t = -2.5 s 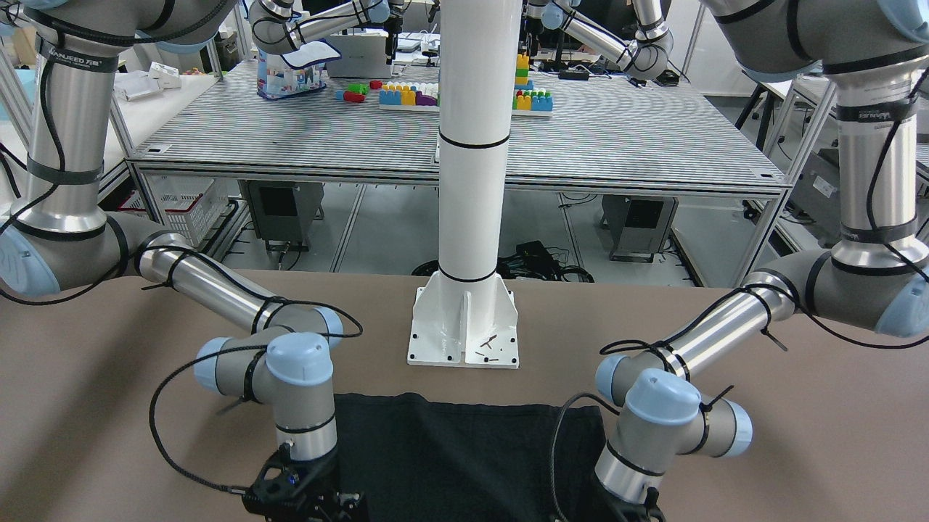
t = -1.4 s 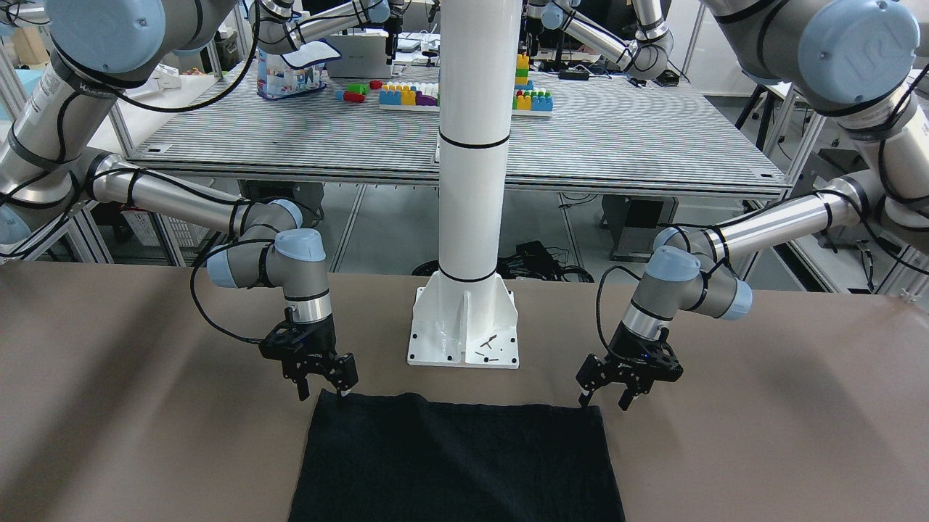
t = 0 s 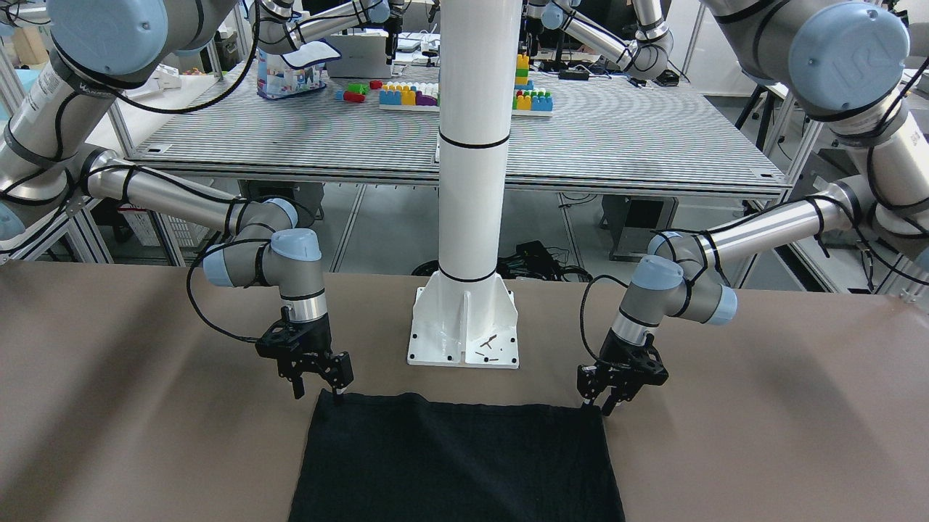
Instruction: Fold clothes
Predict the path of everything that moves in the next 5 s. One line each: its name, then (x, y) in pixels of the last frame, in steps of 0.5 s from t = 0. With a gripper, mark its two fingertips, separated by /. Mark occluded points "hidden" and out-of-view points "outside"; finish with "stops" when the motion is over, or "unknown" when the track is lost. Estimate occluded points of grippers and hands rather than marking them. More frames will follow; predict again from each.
black T-shirt: (457, 467) (457, 467) (457, 467) (457, 467) (457, 467) (457, 466) (457, 464) (461, 456) (460, 445) (459, 406) (461, 408)
left gripper: (299, 397)/(337, 394) (302, 394)/(334, 393) (305, 391)/(331, 392) (310, 390)/(328, 391) (316, 391)/(327, 391) (322, 392)/(326, 392) (327, 393)/(331, 393) (319, 375)/(325, 375) (309, 353)/(315, 353) (331, 263)/(337, 263) (326, 276)/(332, 276)
right gripper: (586, 410)/(605, 415) (589, 410)/(602, 413) (592, 409)/(599, 411) (594, 409)/(598, 410) (594, 409)/(598, 410) (593, 407)/(598, 409) (591, 398)/(597, 399) (600, 376)/(606, 378) (601, 353)/(607, 355) (584, 265)/(589, 267) (589, 289)/(595, 291)

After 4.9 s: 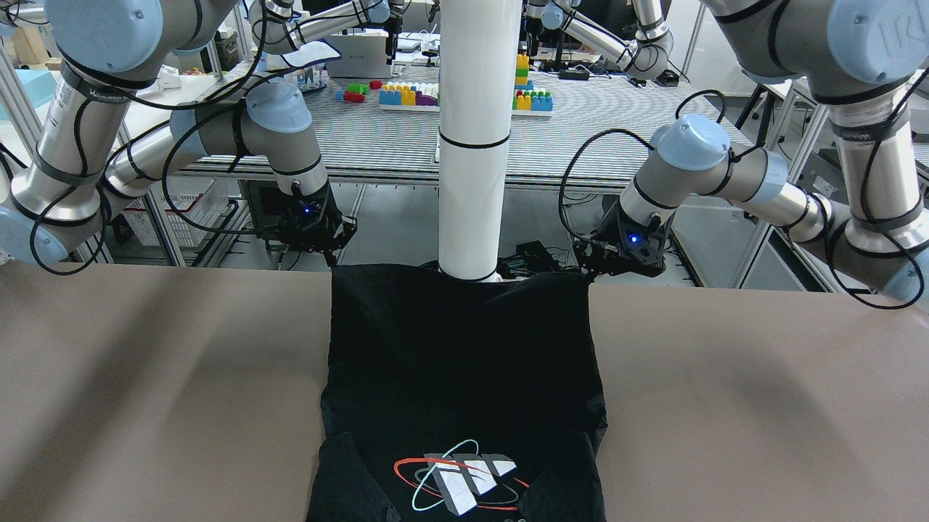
black T-shirt: (460, 405) (466, 432) (472, 459) (473, 472) (471, 476) stops
left gripper: (330, 265)/(335, 265) (304, 354)/(310, 354) (278, 444)/(285, 442) outside outside outside outside outside outside outside outside
right gripper: (585, 278)/(591, 280) (616, 369)/(622, 371) (646, 459)/(653, 462) outside outside outside outside (633, 500)/(688, 511) (618, 475)/(659, 489) (625, 478)/(644, 486) (636, 492)/(645, 496)

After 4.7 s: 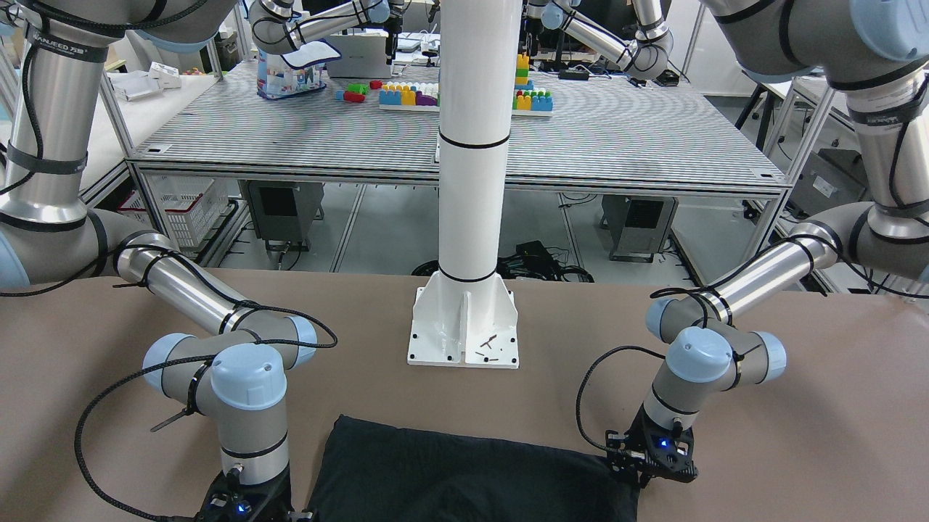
right gripper: (630, 481)/(640, 487) (640, 498)/(649, 502) (649, 515)/(657, 516) outside outside outside outside outside outside outside outside

